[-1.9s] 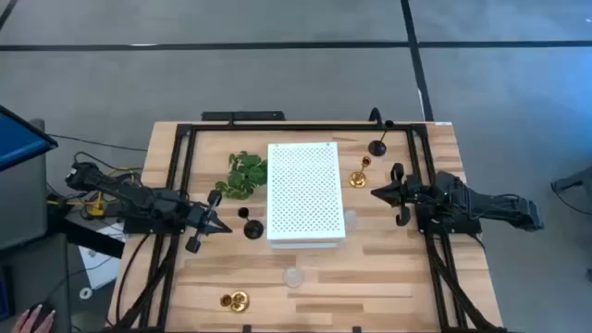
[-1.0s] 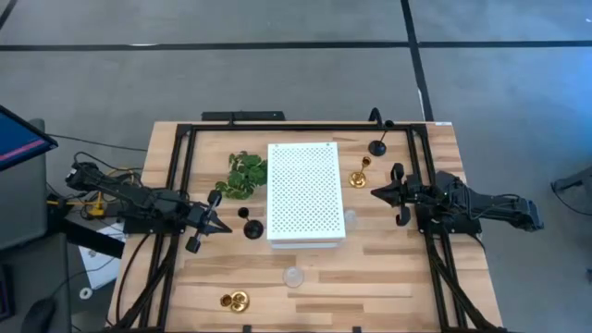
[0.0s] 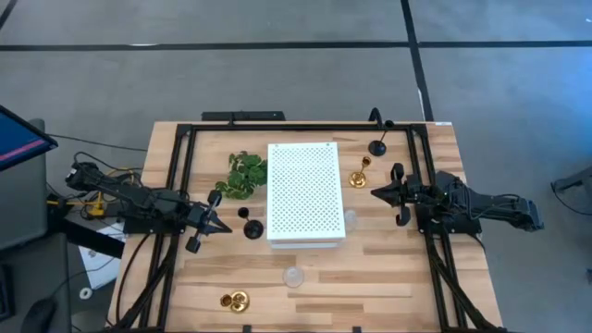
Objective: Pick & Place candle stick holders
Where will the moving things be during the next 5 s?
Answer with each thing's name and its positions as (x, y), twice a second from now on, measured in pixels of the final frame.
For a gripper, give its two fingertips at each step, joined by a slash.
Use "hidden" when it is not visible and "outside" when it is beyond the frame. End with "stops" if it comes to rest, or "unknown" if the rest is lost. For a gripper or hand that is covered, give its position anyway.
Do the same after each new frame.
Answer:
robot's right gripper: (371, 192)/(371, 192) (371, 192)/(371, 192) (371, 192)/(371, 192) (371, 192)/(371, 192) (371, 192)/(371, 192) (371, 192)/(371, 192) (371, 192)/(371, 192) (371, 188)/(371, 188) (376, 175)/(376, 175) (387, 160)/(387, 160) (385, 152)/(385, 152)

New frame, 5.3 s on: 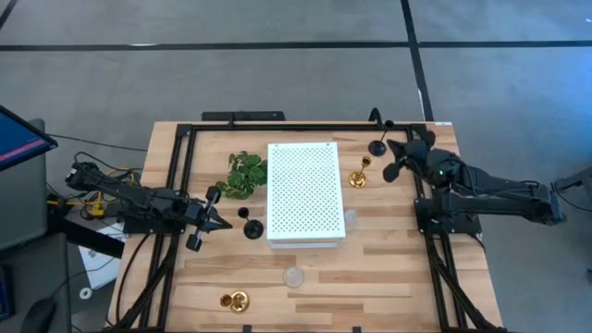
black candlestick holder: (380, 141) (380, 141) (380, 141) (380, 141) (380, 141) (379, 141) (378, 139) (379, 126) (365, 118) (336, 138) (324, 151)
robot's right gripper: (387, 140)/(387, 140) (377, 138)/(377, 138) (384, 146)/(384, 146) (381, 148)/(382, 148) (378, 144)/(388, 138) (370, 139)/(380, 133) (375, 136)/(376, 136) (383, 119)/(383, 119) (368, 110)/(368, 110) (333, 134)/(333, 134) (324, 146)/(324, 146)

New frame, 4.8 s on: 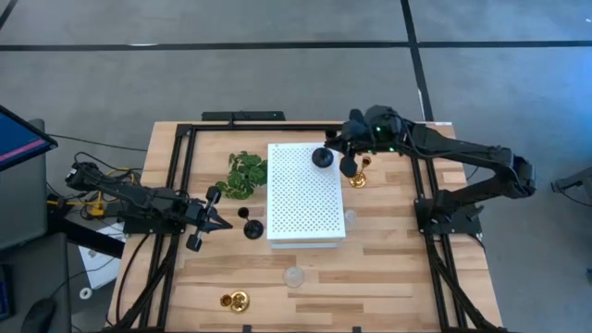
robot's left gripper: (233, 228)/(233, 228) (235, 230)/(235, 230) (236, 230)/(236, 231) (236, 230)/(236, 230) (236, 230)/(236, 230) (236, 230)/(236, 230) (236, 230)/(236, 230) (236, 230)/(236, 230) (236, 230)/(236, 230) (236, 231)/(236, 231) (242, 219)/(242, 219)
robot's right gripper: (325, 145)/(325, 145) (324, 148)/(324, 148) (316, 148)/(316, 148) (319, 142)/(319, 142) (320, 144)/(321, 140) (337, 141)/(340, 127) (367, 147)/(367, 145) (369, 152)/(369, 152) (370, 162)/(370, 162) (367, 165)/(367, 165) (366, 165)/(366, 165)

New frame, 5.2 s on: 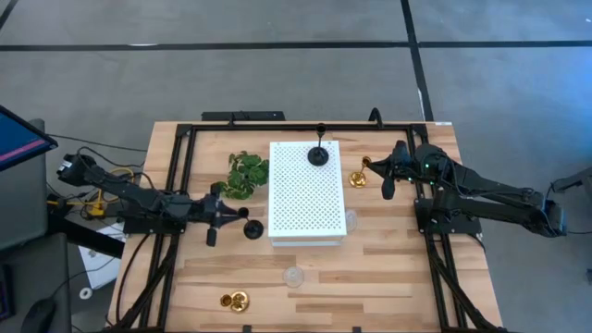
black candlestick holder: (251, 224) (251, 224) (251, 224) (251, 223) (253, 221) (251, 210) (249, 191) (268, 166) (286, 147) (290, 142) (291, 142)
robot's left gripper: (242, 215)/(242, 218) (243, 212)/(242, 224) (251, 214)/(250, 227) (253, 215)/(253, 221) (254, 213)/(254, 214) (259, 206)/(259, 207) (249, 180)/(249, 181) (269, 153)/(270, 154) (290, 134)/(291, 135) stops

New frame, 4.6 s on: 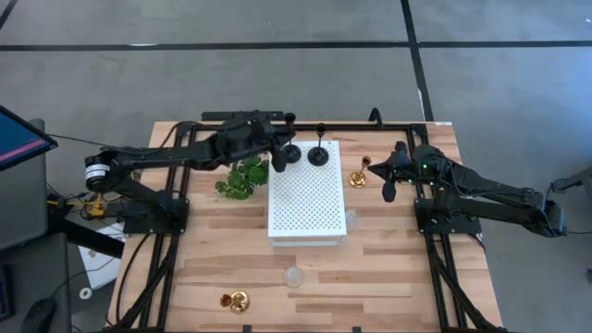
robot's left gripper: (293, 133)/(294, 133) (295, 134)/(295, 135) (295, 135)/(296, 137) (295, 134)/(296, 136) (294, 132)/(295, 134) (292, 128)/(297, 138) (283, 127)/(291, 141) (264, 153)/(266, 168) (259, 202)/(259, 205) (238, 210)/(238, 211) (235, 219)/(235, 220)

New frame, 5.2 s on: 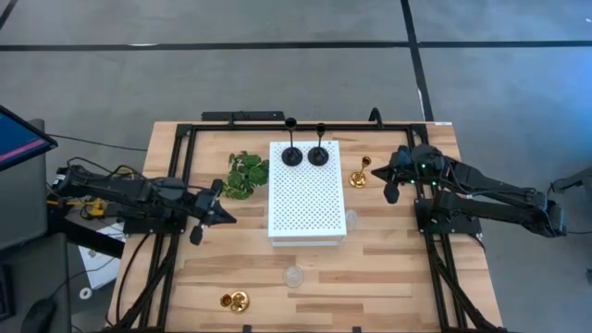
gold candlestick holder: (360, 174) (360, 174) (360, 174) (360, 174) (360, 173) (366, 162) (356, 163) (336, 176) (326, 172) (320, 175) (321, 175)
robot's right gripper: (371, 173)/(371, 173) (367, 184)/(367, 184) (366, 183)/(366, 183) (357, 175)/(364, 167) (356, 169)/(359, 166) (363, 163)/(363, 163) (358, 151)/(358, 151) (332, 173)/(332, 173) (321, 171)/(321, 170) (316, 172)/(316, 172) (316, 173)/(317, 173)

